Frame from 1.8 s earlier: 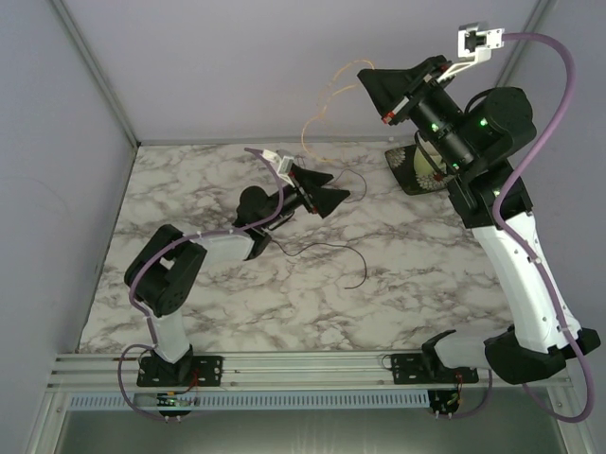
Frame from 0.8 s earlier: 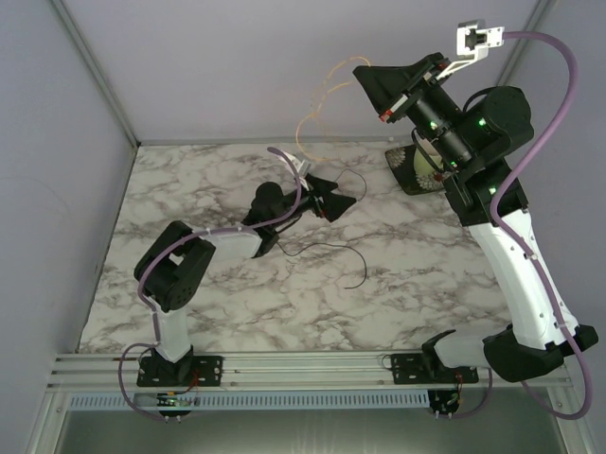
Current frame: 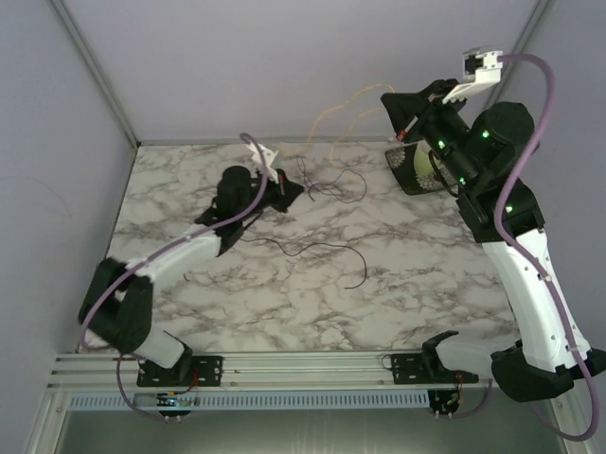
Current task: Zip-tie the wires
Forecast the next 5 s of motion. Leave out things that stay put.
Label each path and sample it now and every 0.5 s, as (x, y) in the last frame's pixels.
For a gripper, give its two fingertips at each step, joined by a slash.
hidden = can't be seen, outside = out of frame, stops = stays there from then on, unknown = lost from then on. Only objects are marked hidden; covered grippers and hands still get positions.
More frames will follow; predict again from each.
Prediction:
yellow wire: (336, 118) (308, 194) (289, 229) (283, 245) (282, 255) (281, 262) stops
robot's left gripper: (304, 188)/(304, 188) (234, 209)/(234, 209) (200, 228)/(201, 228) (196, 246)/(197, 246) (194, 255)/(195, 255) (196, 265)/(198, 265) (183, 263)/(205, 268) (169, 235)/(204, 240) (186, 191)/(221, 193) (199, 183)/(232, 186) (202, 184)/(234, 187)
robot's right gripper: (384, 95)/(384, 95) (384, 170)/(385, 170) (367, 203)/(368, 203) (362, 219)/(363, 219) (361, 230)/(361, 230) (360, 238)/(362, 238) (355, 241)/(364, 238) (349, 211)/(367, 208) (318, 165)/(340, 160) (301, 176)/(319, 170) (308, 176)/(309, 176)

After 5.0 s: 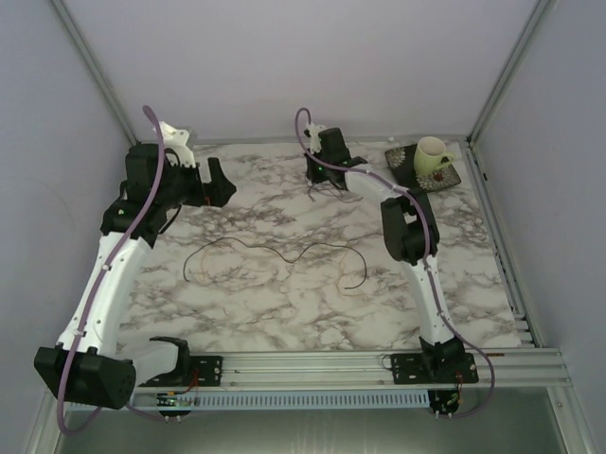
thin purple-grey wire: (330, 184) (330, 177) (330, 169) (333, 165) (336, 162) (338, 159) (310, 170) (316, 175) (317, 184) (315, 185) (308, 176)
robot's left gripper: (203, 184)/(235, 187) (211, 174)/(240, 180) (275, 160)/(298, 170) (325, 161)/(345, 178) (357, 164)/(372, 178) (361, 178)/(361, 178) (329, 112)/(330, 112) (334, 117)/(334, 117) (336, 117)/(336, 117) (331, 114)/(331, 114) (311, 100)/(311, 100)
robot's right gripper: (309, 176)/(309, 176) (322, 122)/(323, 122) (336, 117)/(336, 117) (337, 115)/(338, 115) (340, 113)/(341, 113) (351, 108)/(352, 108) (356, 156)/(379, 152) (332, 199)/(359, 182) (312, 209)/(332, 190) (306, 208)/(323, 193) (314, 214)/(314, 214)

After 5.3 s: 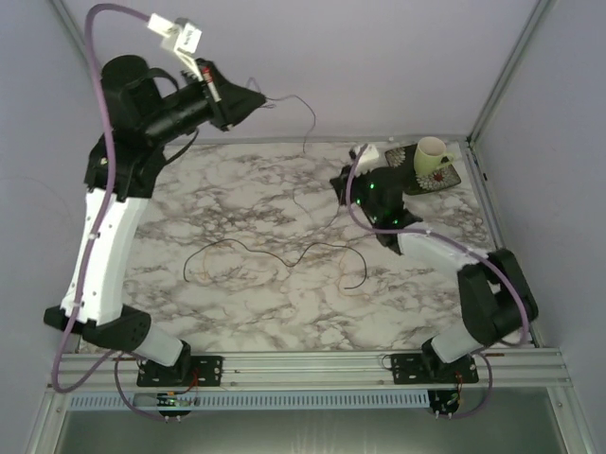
thin purple-grey wire: (301, 170) (295, 197) (294, 218) (292, 237) (288, 245) (287, 245) (288, 245) (293, 249) stops
robot's left gripper: (265, 96)/(265, 97) (233, 168)/(234, 168) (220, 212)/(220, 212) (212, 236)/(212, 236) (215, 257)/(216, 257) (209, 258)/(216, 257) (188, 236)/(215, 235) (177, 198)/(212, 192) (189, 198)/(220, 193) (196, 190)/(226, 190) (198, 189)/(228, 190)
robot's right gripper: (330, 180)/(331, 180) (385, 165)/(386, 165) (372, 211)/(372, 211) (354, 236)/(355, 236) (353, 244)/(354, 244) (351, 248)/(356, 246) (344, 237)/(368, 230) (383, 219)/(418, 224) (412, 239)/(443, 255) (408, 257)/(438, 275) (401, 259)/(431, 275)

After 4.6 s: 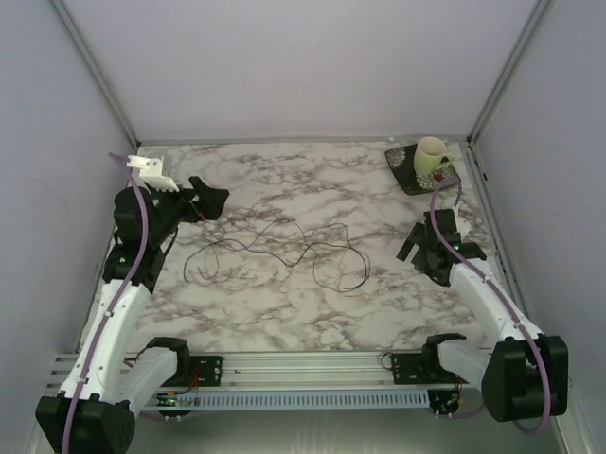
robot's left gripper: (197, 190)/(227, 190) (199, 189)/(229, 190) (205, 196)/(232, 195) (211, 201)/(237, 199) (215, 202)/(238, 200) stops
robot's right gripper: (405, 258)/(435, 276) (400, 258)/(430, 274) (394, 251)/(424, 265) (393, 245)/(423, 257) (394, 226)/(421, 234) (409, 213)/(431, 219) (411, 211)/(427, 224) (413, 214)/(425, 226) (411, 216)/(421, 227) (414, 220)/(422, 229) (417, 223)/(421, 227)

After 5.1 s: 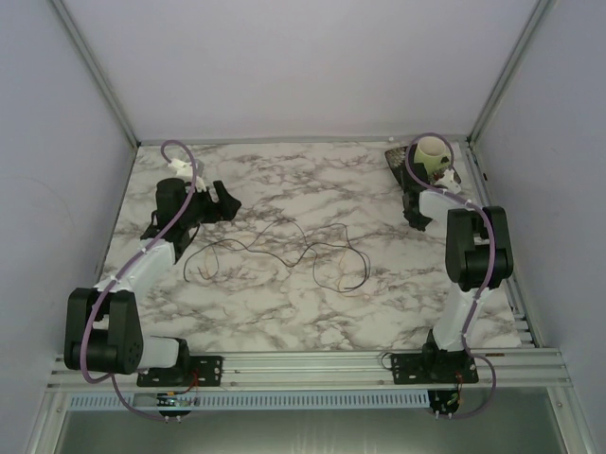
white zip tie: hidden hidden (384, 207) (387, 209) (388, 214) (389, 213) (390, 212) (384, 201) (350, 170) (330, 151) (324, 164)
robot's left gripper: (217, 203)/(239, 202) (219, 203)/(241, 202) (265, 182)/(288, 199) (330, 196)/(345, 223) (368, 187)/(379, 212) (383, 203)/(390, 224) (387, 215)/(388, 217) (385, 201)/(385, 201) (351, 155)/(352, 155) (330, 154)/(331, 155) (325, 168)/(325, 169)
robot's right gripper: (418, 224)/(421, 226) (420, 226)/(421, 226) (425, 208)/(426, 208) (424, 209)/(425, 209) (419, 219)/(420, 220) (419, 219)/(420, 219) (418, 218)/(419, 219) (415, 185)/(434, 201) (386, 170)/(411, 174) (323, 187)/(333, 175) (308, 188)/(311, 182)

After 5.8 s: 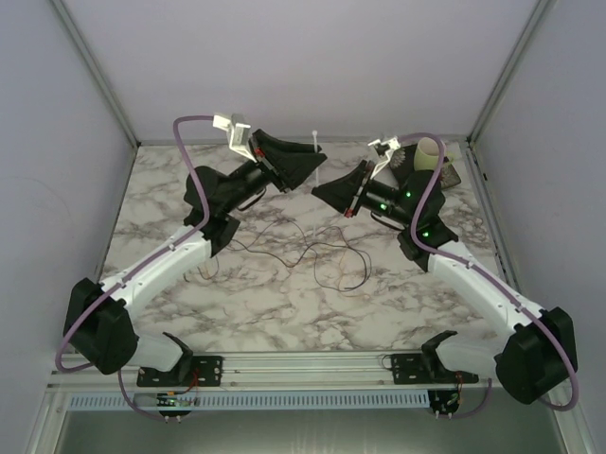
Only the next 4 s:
white zip tie: (315, 184) (317, 181) (317, 181) (316, 183) (315, 185) (313, 187) (308, 171) (303, 163) (297, 155)
robot's left gripper: (320, 147)/(325, 154) (318, 143)/(323, 151) (307, 140)/(316, 153) (316, 140)/(323, 154) (321, 135)/(323, 141) (322, 139)/(323, 141) (322, 145)/(322, 146) (307, 138)/(307, 139) (299, 132)/(299, 133)
robot's right gripper: (312, 190)/(312, 189) (312, 190)/(313, 190) (313, 190)/(313, 190) (310, 193)/(310, 193) (309, 196)/(309, 196) (309, 195)/(309, 195) (309, 195)/(310, 194) (331, 201)/(358, 180) (335, 213)/(364, 190)

